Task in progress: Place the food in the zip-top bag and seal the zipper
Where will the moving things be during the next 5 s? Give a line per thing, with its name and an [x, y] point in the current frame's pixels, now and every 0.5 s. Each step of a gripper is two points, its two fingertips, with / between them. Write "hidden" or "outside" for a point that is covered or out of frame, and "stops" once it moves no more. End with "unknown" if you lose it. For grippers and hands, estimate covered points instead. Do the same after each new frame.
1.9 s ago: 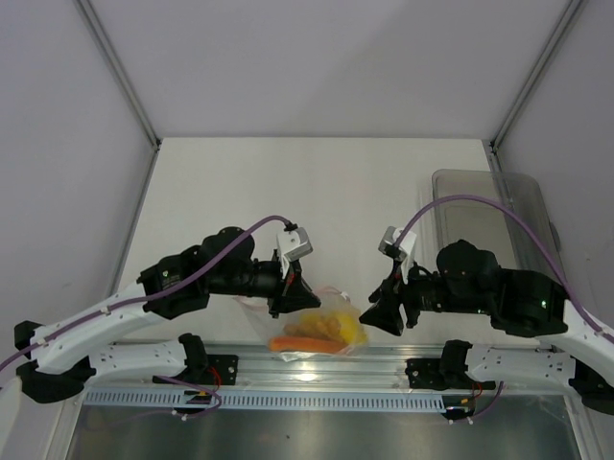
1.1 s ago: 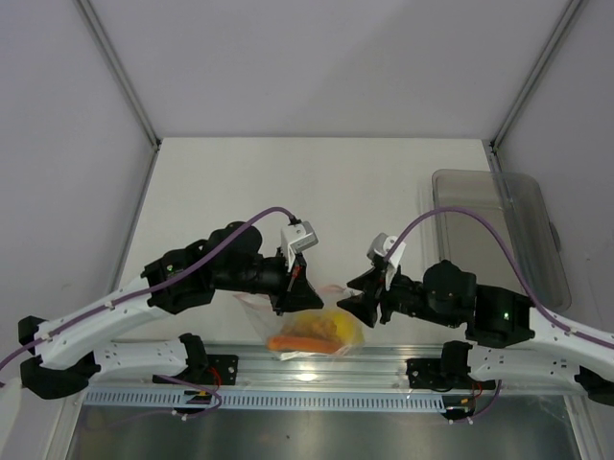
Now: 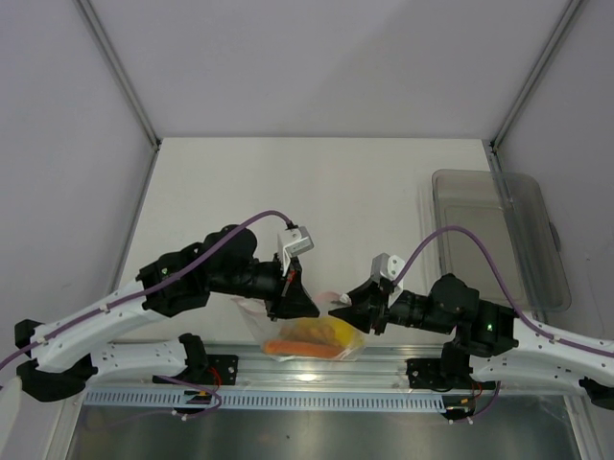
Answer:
robot's left gripper: [319, 312]/[319, 312] [311, 315]/[311, 315] [310, 311]/[312, 319] [317, 317]/[317, 317] [311, 307]/[315, 325] [301, 290]/[307, 314] [302, 286]/[306, 302] [309, 282]/[316, 307] [322, 292]/[324, 304] [320, 299]/[321, 300] [320, 293]/[321, 294]
robot's right gripper: [329, 310]/[330, 302] [325, 305]/[325, 305] [314, 311]/[314, 311] [319, 313]/[319, 313] [317, 309]/[317, 309] [314, 309]/[314, 309] [312, 309]/[312, 309] [311, 312]/[311, 312] [310, 313]/[310, 313] [310, 310]/[310, 310] [310, 302]/[310, 302]

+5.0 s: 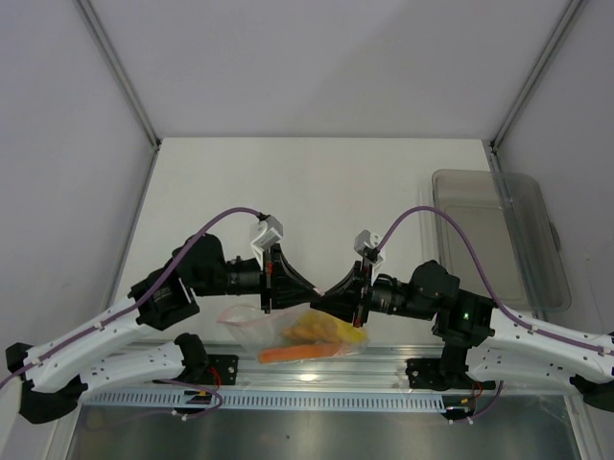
clear zip-top bag with pink zipper: [294, 329] [295, 329] [298, 332] [299, 336] [299, 338] [297, 331] [301, 327] [310, 323] [305, 327] stops
orange and dark red meat slice: [300, 353] [303, 353] [306, 356] [307, 360] [307, 361] [306, 353] [310, 352] [317, 350] [313, 351] stops
yellow oval fruit: [347, 330] [348, 329] [347, 328] [348, 330] [348, 332] [346, 326] [352, 325] [361, 327] [355, 324] stops
lumpy golden food piece: [311, 330] [314, 330] [315, 333] [316, 338] [316, 340] [313, 333] [318, 331] [326, 330] [322, 329] stops
robot's left gripper: [320, 293]/[321, 294] [320, 292]/[321, 293] [317, 291]/[318, 293] [315, 299]/[315, 300] [314, 303]/[314, 304] [313, 295]/[313, 296] [311, 294]/[311, 295] [304, 296]/[304, 297] [300, 298]/[300, 300] stops
robot's right gripper: [310, 302]/[310, 302] [312, 298]/[312, 298] [316, 295]/[316, 295] [309, 308]/[310, 301] [302, 316]/[302, 316] [309, 300]/[309, 300] [312, 294]/[312, 294] [322, 291]/[322, 291] [317, 305]/[324, 285] [310, 296]/[315, 276] [312, 305]/[311, 290]

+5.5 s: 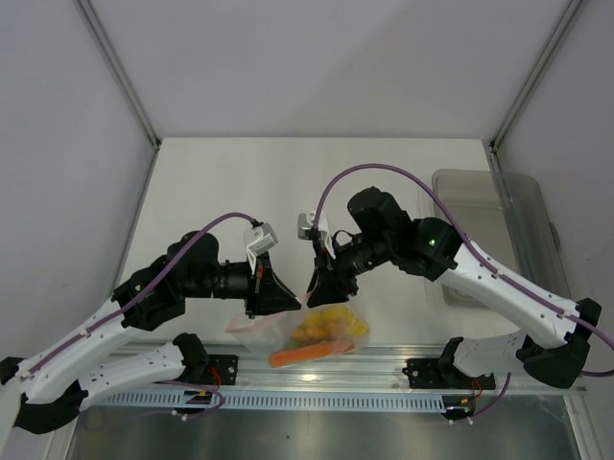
clear zip-top bag with pink zipper: [301, 327] [301, 327] [301, 324] [300, 321] [303, 320] [302, 321] [302, 321] [303, 322] [305, 321] [312, 318] [306, 316]
orange and dark red meat slice: [311, 352] [311, 352] [310, 348] [308, 345] [308, 344] [306, 345] [305, 345] [306, 344] [309, 342] [316, 336] [308, 334]
yellow oval fruit: [350, 322] [350, 322] [348, 320] [345, 319] [343, 317] [341, 317] [340, 317] [340, 317] [341, 316] [344, 315] [337, 315]
lumpy golden food piece: [319, 329] [319, 329] [318, 327] [315, 326] [314, 325] [312, 325] [311, 325] [311, 324] [313, 322] [317, 319] [309, 316]
robot's left gripper: [300, 302]/[301, 303] [300, 303]/[301, 304] [300, 299]/[300, 300] [295, 296]/[296, 297] [290, 296]/[291, 297] [285, 300]/[286, 301] [286, 302]/[287, 303] [286, 302]/[287, 303] [286, 299]/[287, 300] [277, 299]/[278, 300] [255, 299]/[256, 300]
robot's right gripper: [308, 304]/[307, 297] [306, 304]/[306, 304] [310, 294]/[310, 294] [312, 286]/[312, 286] [321, 282]/[321, 282] [305, 304]/[311, 285] [290, 300]/[293, 278] [290, 302]/[290, 301] [300, 295]/[300, 295] [318, 285]/[318, 285] [323, 287]/[323, 287]

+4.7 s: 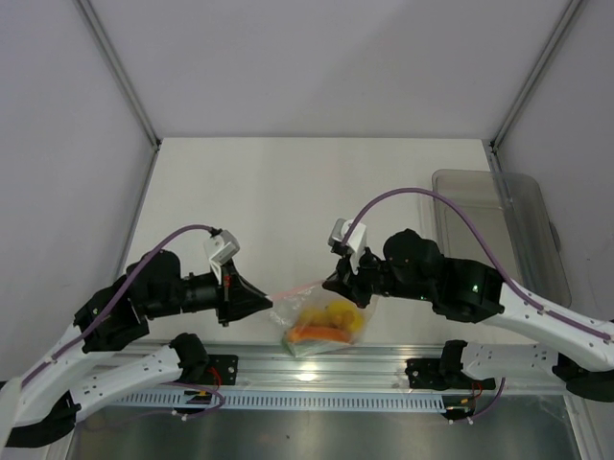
clear zip-top bag with pink zipper: [316, 316] [300, 315] [286, 323] [282, 319] [282, 293] [281, 262] [280, 243] stops
orange and dark red meat slice: [319, 334] [301, 334] [285, 342] [277, 337] [279, 317] [277, 286] [274, 257] [270, 246] stops
yellow oval fruit: [346, 315] [331, 314] [321, 325] [317, 329] [321, 318] [317, 295] [311, 275] stops
lumpy golden food piece: [319, 317] [303, 315] [295, 327] [292, 323] [299, 308] [297, 283] [290, 266] [282, 280] stops
round green fruit: [296, 340] [283, 337] [268, 349] [264, 340] [269, 327] [267, 306] [262, 287] stops
robot's left gripper: [272, 300]/[272, 301] [248, 299]/[248, 300] [226, 301]/[226, 302] [217, 285]/[234, 308] [179, 276]/[201, 294] [185, 279]/[208, 298] [201, 280]/[224, 298] [212, 275]/[237, 291] [233, 269]/[259, 283] [271, 252]/[296, 260] [267, 251]/[284, 256]
robot's right gripper: [324, 283]/[324, 283] [317, 290]/[317, 290] [298, 296]/[298, 296] [285, 302]/[285, 302] [282, 262]/[282, 262] [285, 208]/[285, 208] [281, 199]/[281, 199] [279, 208]/[287, 204] [290, 185]/[313, 176] [340, 224]/[371, 217] [350, 262]/[380, 257]

